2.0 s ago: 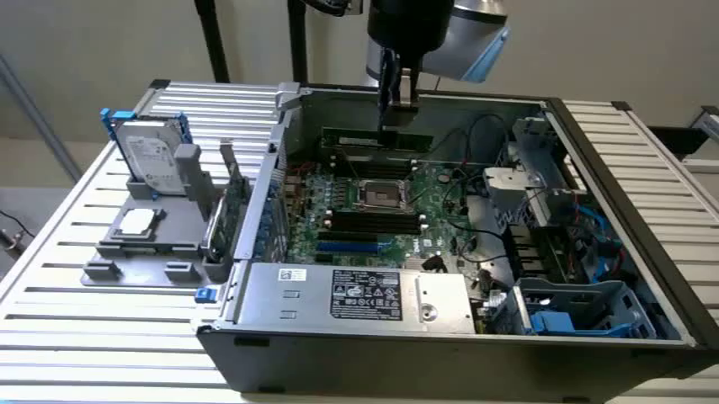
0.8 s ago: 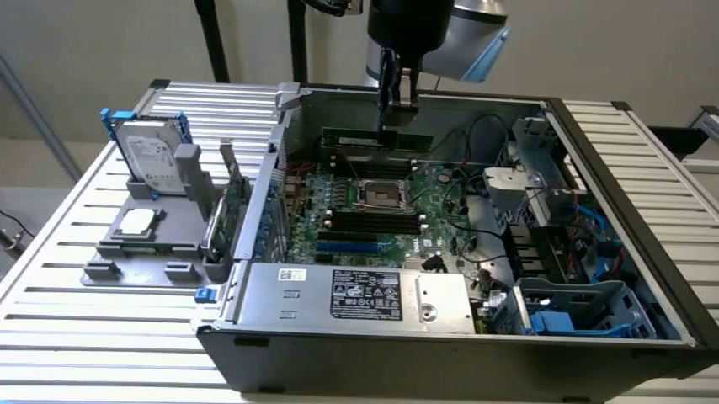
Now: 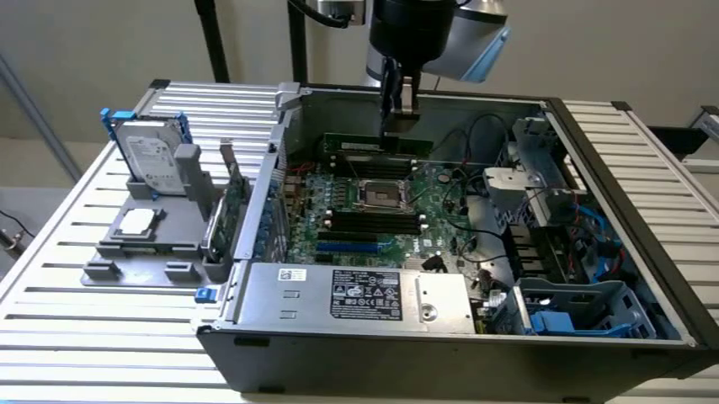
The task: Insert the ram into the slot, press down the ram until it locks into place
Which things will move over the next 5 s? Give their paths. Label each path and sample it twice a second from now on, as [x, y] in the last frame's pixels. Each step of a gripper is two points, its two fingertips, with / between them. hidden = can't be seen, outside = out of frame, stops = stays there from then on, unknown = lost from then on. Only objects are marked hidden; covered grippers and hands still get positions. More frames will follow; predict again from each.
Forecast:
green RAM stick: [377, 146] [377, 151] [377, 156] [377, 161] [378, 166] [379, 171] [379, 175] [380, 181] [379, 186] [378, 191] [378, 195]
gripper: [388, 137]/[389, 139] [388, 143]/[388, 145] [387, 148]/[387, 150] [386, 153]/[386, 155] [386, 159]/[386, 160] [386, 164]/[386, 165] [386, 169]/[386, 171] [385, 174]/[386, 176] [385, 179]/[385, 181] [384, 184]/[384, 185] [383, 188]/[383, 190]

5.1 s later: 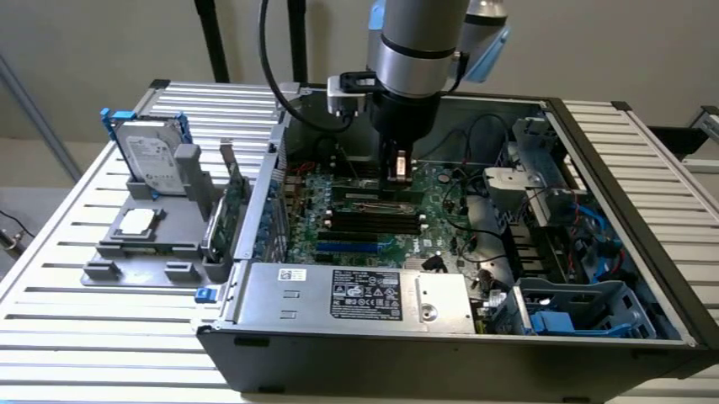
green RAM stick: [377, 196] [377, 201] [376, 205] [376, 208] [376, 210] [376, 213] stops
gripper: [383, 189]/[383, 191] [382, 194]/[382, 196] [382, 198]/[382, 200] [381, 201]/[382, 203] [381, 203]/[381, 205] [381, 206]/[381, 207] stops

